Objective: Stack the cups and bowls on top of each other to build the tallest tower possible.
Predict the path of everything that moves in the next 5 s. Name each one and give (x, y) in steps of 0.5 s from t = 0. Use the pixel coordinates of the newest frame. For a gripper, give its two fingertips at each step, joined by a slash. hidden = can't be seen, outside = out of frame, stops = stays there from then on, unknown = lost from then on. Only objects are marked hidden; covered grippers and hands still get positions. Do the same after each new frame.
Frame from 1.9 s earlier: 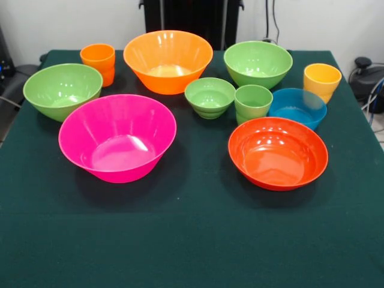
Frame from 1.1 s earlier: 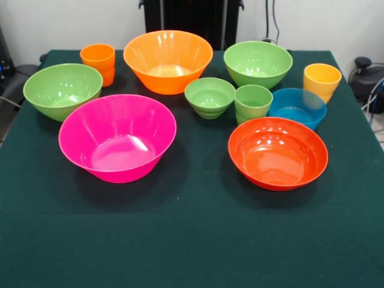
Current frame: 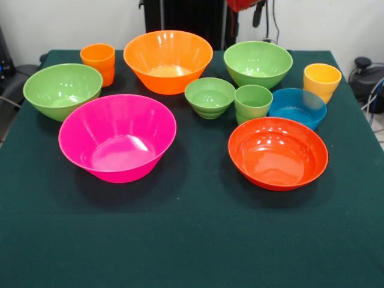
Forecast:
gripper: (256, 27)/(240, 34) (252, 43)/(238, 51) (249, 56)/(234, 64) (244, 67)/(229, 75) (241, 78)/(226, 86) (239, 84)/(223, 91) (235, 89)/(218, 96) (227, 99)/(210, 106) (213, 101)/(196, 108) (207, 104)/(189, 110) (207, 101)/(188, 108)

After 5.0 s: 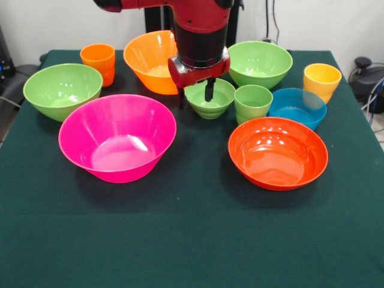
gripper: (207, 101)/(188, 108) (211, 104)/(192, 110) (210, 113)/(190, 120) (211, 121)/(191, 129) (211, 123)/(191, 132) (206, 123)/(186, 131) (201, 123)/(181, 131) (197, 122)/(177, 130) stops

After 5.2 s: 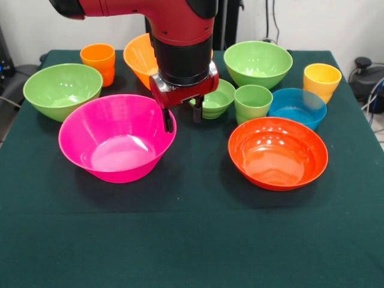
gripper: (196, 122)/(176, 130) (196, 122)/(175, 129) (196, 122)/(176, 129) (196, 122)/(176, 129) (194, 120)/(173, 128) (191, 123)/(170, 130) (185, 123)/(164, 130) (185, 125)/(165, 131) (189, 126)/(169, 133) (193, 128)/(173, 135) (196, 129)/(177, 136)

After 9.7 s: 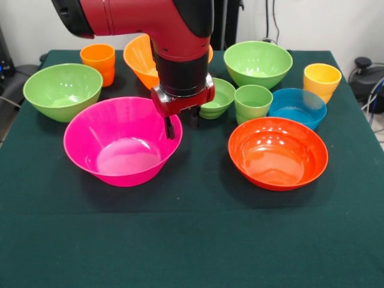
large pink bowl: (123, 141) (126, 141) (127, 141) (128, 141) (129, 144) (136, 147) (137, 147) (139, 151) (146, 144) (152, 147) (154, 146)
gripper: (191, 131)/(178, 136) (185, 132)/(182, 133) (186, 133)/(183, 134) (187, 134)/(184, 135) (189, 134)/(186, 135) (195, 135)/(191, 136) (196, 131)/(194, 131) (189, 125)/(189, 125) (195, 115)/(195, 115) (198, 113)/(198, 113) (200, 112)/(200, 112)

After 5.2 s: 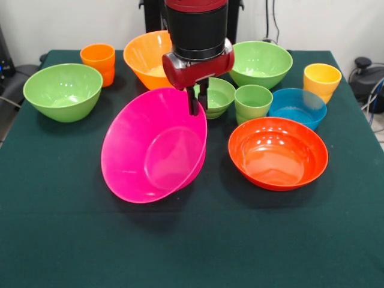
large pink bowl: (154, 145) (157, 146) (159, 147) (162, 148) (163, 148) (164, 148) (164, 148) (165, 147) (164, 146) (166, 145) (173, 146)
gripper: (201, 112)/(201, 112) (203, 112)/(203, 112) (207, 116)/(207, 116) (214, 122)/(214, 122) (214, 123)/(214, 123) (214, 123)/(214, 123) (214, 122)/(214, 122) (214, 121)/(214, 121) (210, 116)/(210, 116) (215, 106)/(196, 114) (214, 101)/(196, 108)

